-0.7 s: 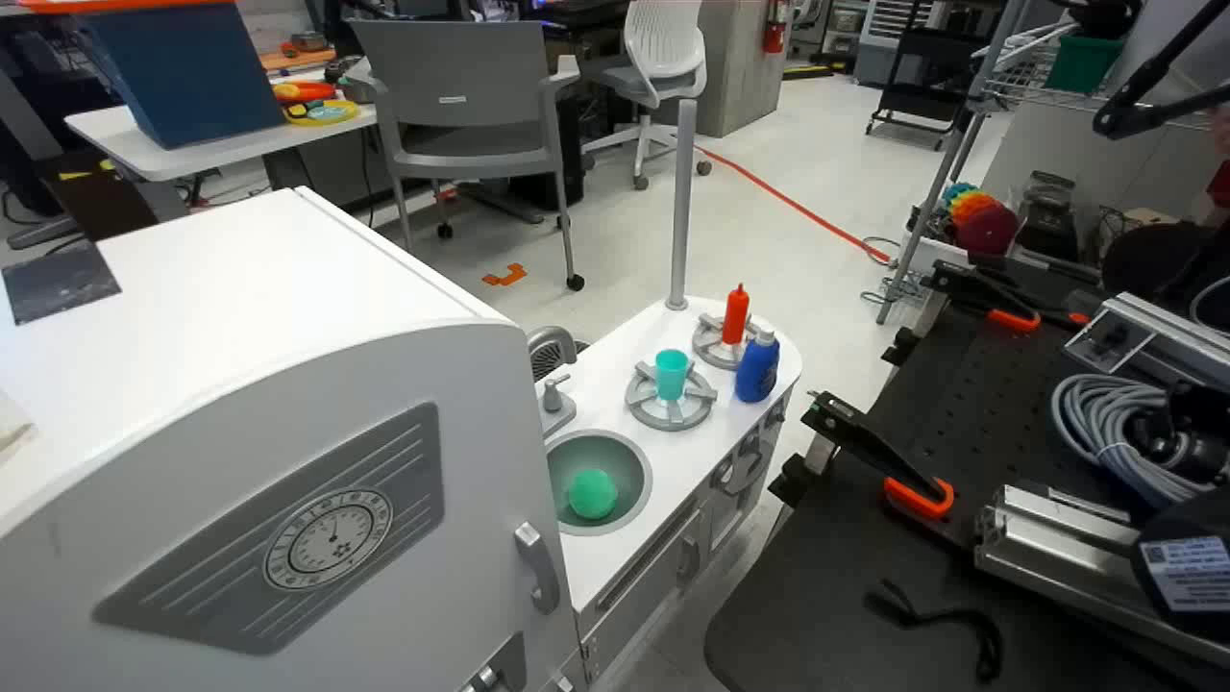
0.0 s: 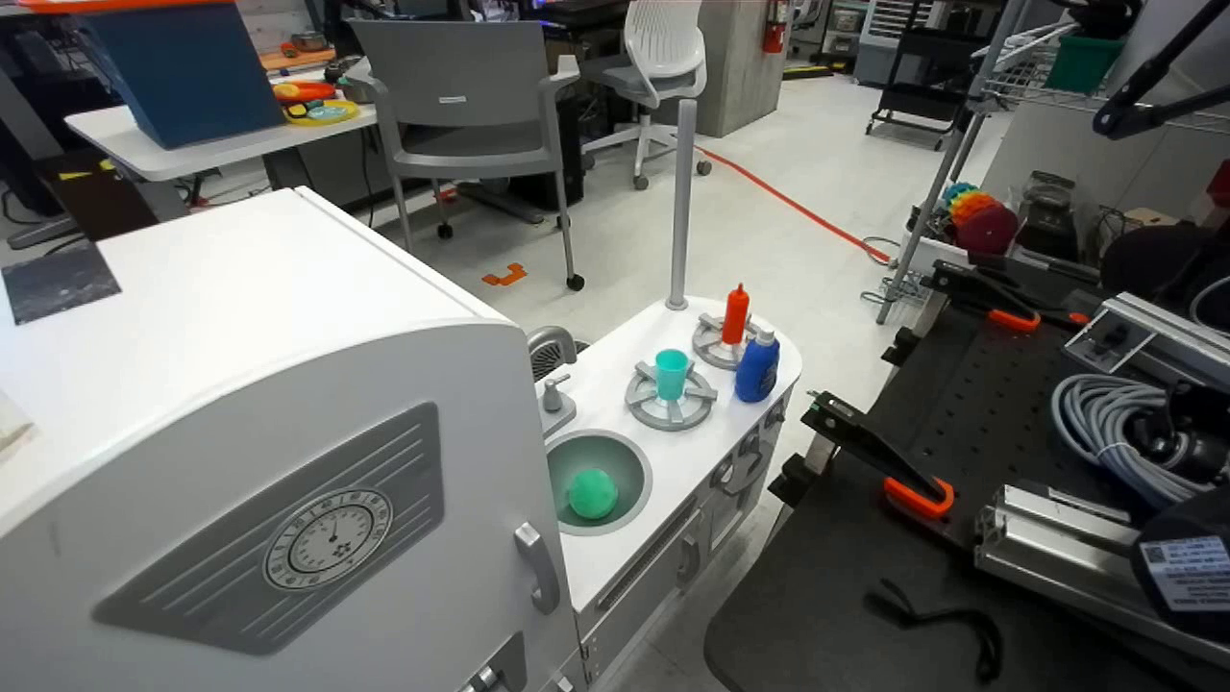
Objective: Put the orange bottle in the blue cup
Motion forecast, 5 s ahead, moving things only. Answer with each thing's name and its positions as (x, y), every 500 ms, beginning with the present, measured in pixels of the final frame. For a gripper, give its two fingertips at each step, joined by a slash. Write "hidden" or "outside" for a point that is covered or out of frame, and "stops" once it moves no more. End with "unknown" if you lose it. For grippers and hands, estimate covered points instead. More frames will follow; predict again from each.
orange bottle: (736, 315) (736, 315) (736, 315) (736, 315) (736, 315) (736, 315) (736, 315) (736, 315) (735, 315) (720, 308) (673, 298)
gripper: outside outside (982, 27)/(942, 51) (846, 106)/(792, 134) (817, 173)/(763, 195) (804, 253)/(755, 274) (784, 280)/(739, 304) (759, 280)/(717, 306) (750, 300)/(724, 317) (734, 301)/(717, 311) (679, 290)/(660, 298)

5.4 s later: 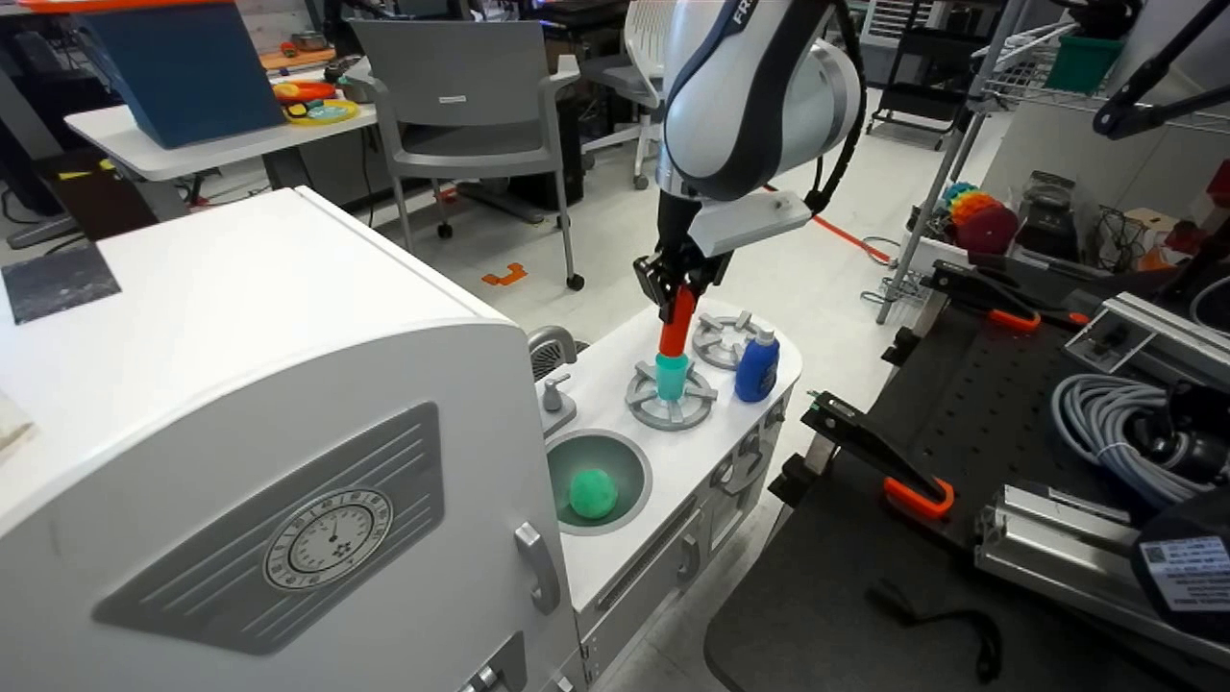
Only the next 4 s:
orange bottle: (676, 321) (683, 324) (688, 313) (680, 324) (677, 338) (678, 346) (676, 352) (673, 358) (671, 363)
gripper: (687, 313)/(667, 321) (693, 316)/(673, 324) (698, 306)/(678, 314) (690, 317)/(670, 326) (687, 332)/(668, 342) (687, 338)/(668, 347) (677, 348)/(659, 359) (686, 345)/(656, 363) (696, 347)/(651, 376)

